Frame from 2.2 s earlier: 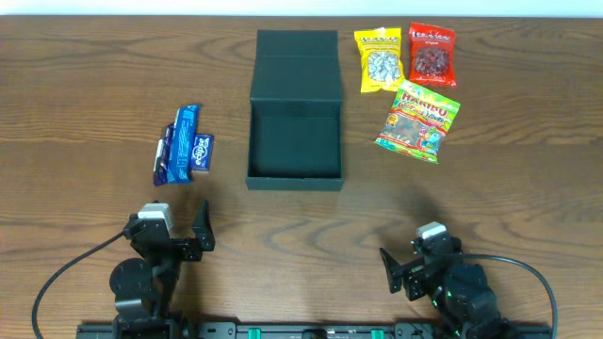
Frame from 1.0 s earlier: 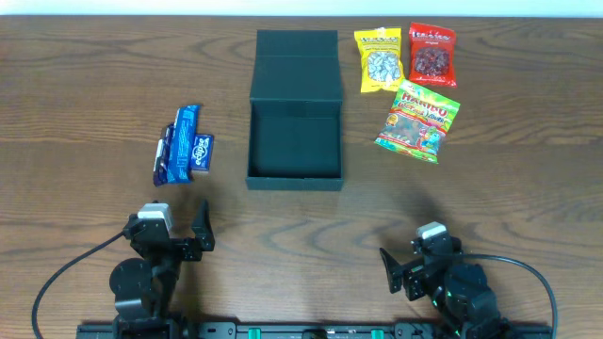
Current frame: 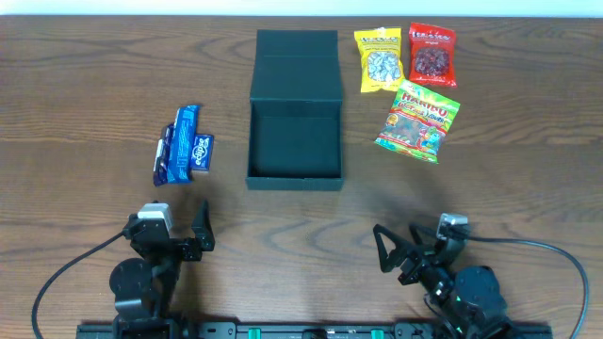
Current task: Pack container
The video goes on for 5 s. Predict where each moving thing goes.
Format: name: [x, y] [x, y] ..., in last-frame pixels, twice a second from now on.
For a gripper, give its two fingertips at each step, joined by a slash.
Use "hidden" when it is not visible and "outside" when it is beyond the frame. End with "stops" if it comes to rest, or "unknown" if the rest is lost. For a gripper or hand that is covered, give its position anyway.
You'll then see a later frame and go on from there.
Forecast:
green Haribo candy bag: [417, 121] [417, 121] [417, 121] [418, 121] [419, 121] [420, 120] [401, 121] [370, 123] [329, 127] [310, 135] [306, 146]
right gripper: [376, 226]/[412, 224] [379, 209]/[410, 213] [387, 166]/[424, 168] [393, 126]/[430, 123] [392, 127]/[423, 126] [391, 128]/[415, 129] [382, 133]/[399, 133] [366, 142]/[379, 137] [323, 151]/[335, 145] [304, 156]/[322, 147] [305, 157]/[334, 145]

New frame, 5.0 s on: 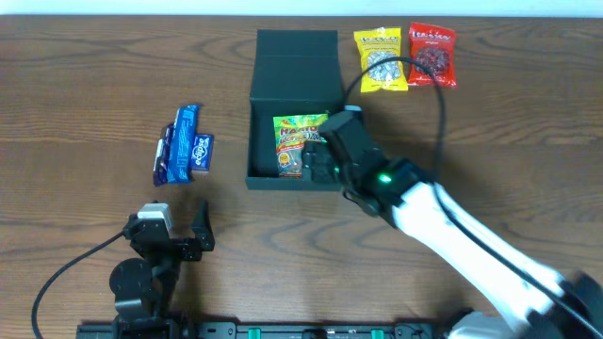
left gripper: [155, 201]/[205, 201] [155, 201]/[205, 201] [167, 202]/[212, 201] [177, 203]/[218, 200] [169, 186]/[216, 186] [160, 146]/[208, 146] [159, 144]/[200, 144] [164, 145]/[192, 145] [169, 145]/[193, 145] [172, 144]/[194, 144] [177, 142]/[198, 142]
right gripper: [305, 157]/[334, 145] [352, 206]/[389, 197] [357, 229]/[397, 220] [351, 240]/[393, 231] [345, 230]/[388, 223] [344, 232]/[387, 225] stops

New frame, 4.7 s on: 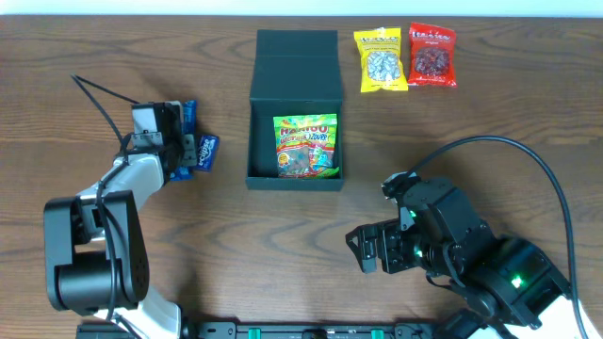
long blue snack pack: [184, 140] [190, 133] [197, 126] [246, 129] [271, 133] [275, 141] [272, 142] stops
left gripper: [173, 144]/[194, 144] [179, 141]/[201, 141] [185, 137]/[207, 138] [233, 141]/[255, 145] [259, 145]/[283, 149] [257, 147]/[289, 151] [244, 156]/[282, 159] [231, 166]/[276, 168] [225, 171]/[272, 173] [224, 175]/[271, 177] [223, 177]/[270, 179]
right gripper: [347, 235]/[389, 228] [346, 235]/[389, 227] [346, 234]/[388, 227] [345, 231]/[387, 225] [346, 231]/[388, 225] [349, 226]/[391, 219] [360, 187]/[403, 182] [371, 147]/[414, 145] [387, 110]/[430, 110] [407, 73]/[450, 76] [413, 57]/[454, 61]

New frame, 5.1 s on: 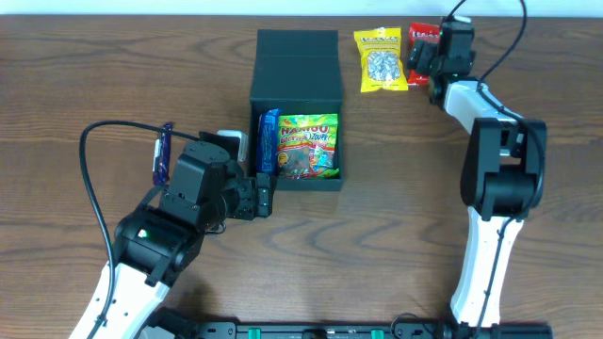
red Hacks candy bag: [432, 55] [434, 55] [430, 62] [389, 59] [313, 85] [299, 112] [301, 126] [301, 130] stops
left gripper: [222, 177]/[269, 179] [222, 177]/[269, 179] [223, 177]/[270, 179] [224, 178]/[271, 181] [222, 184]/[271, 190] [198, 204]/[254, 217] [190, 216]/[247, 229] [190, 216]/[247, 229] [189, 216]/[246, 229] [187, 217]/[244, 230] [185, 218]/[241, 231]
right gripper: [413, 57]/[452, 61] [421, 60]/[444, 63] [420, 66]/[435, 68] [386, 66]/[400, 66] [320, 98]/[330, 90] [309, 125]/[316, 116] [311, 134]/[319, 123] [313, 119]/[332, 107] [321, 103]/[350, 93] [337, 86]/[375, 81] [353, 69]/[401, 69]

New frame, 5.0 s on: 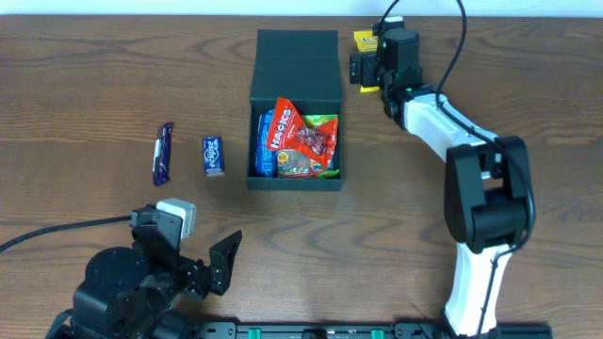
yellow Hacks candy bag: [382, 60] [383, 57] [383, 55] [367, 53] [335, 68] [295, 120] [292, 146] [292, 156] [293, 157] stops
right gripper: [353, 69]/[401, 69] [364, 74]/[395, 74] [372, 79]/[389, 79] [367, 79]/[380, 76] [348, 92]/[358, 85] [318, 125]/[324, 117] [309, 151]/[317, 142] [317, 157]/[305, 137] [289, 166]/[281, 151] [292, 168]/[285, 155] [296, 165]/[289, 153]

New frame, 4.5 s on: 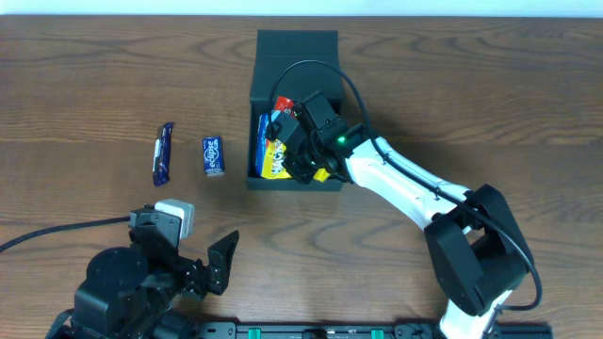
long blue snack pack: [268, 143] [268, 143] [268, 143] [268, 143] [268, 143] [268, 143] [268, 143] [273, 141] [282, 137] stops
red Hacks candy bag: [301, 129] [301, 129] [301, 129] [302, 129] [301, 126] [301, 123] [301, 121] [307, 120] [318, 119] stops
yellow Hacks candy bag: [296, 158] [297, 157] [298, 156] [299, 155] [300, 157] [302, 157] [302, 157] [308, 155] [318, 152] stops
dark green box with hinged lid: [295, 111] [295, 111] [295, 111] [295, 111] [295, 111] [295, 111] [295, 111] [300, 109] [310, 105] stops
left gripper: [182, 219]/[238, 231] [182, 220]/[238, 231] [182, 220]/[238, 231] [182, 220]/[237, 232] [182, 220]/[237, 232] [182, 220]/[237, 232] [182, 220]/[237, 232] [182, 220]/[237, 232] [179, 219]/[234, 229] [163, 213]/[220, 218] [147, 201]/[203, 201]
right gripper: [292, 168]/[285, 155] [296, 165]/[289, 153] [299, 162]/[293, 151] [303, 163]/[297, 152] [302, 166]/[296, 157] [301, 159]/[295, 150] [299, 146]/[294, 136] [306, 142]/[300, 133] [318, 138]/[312, 128] [330, 137]/[324, 125] [338, 139]/[331, 127]

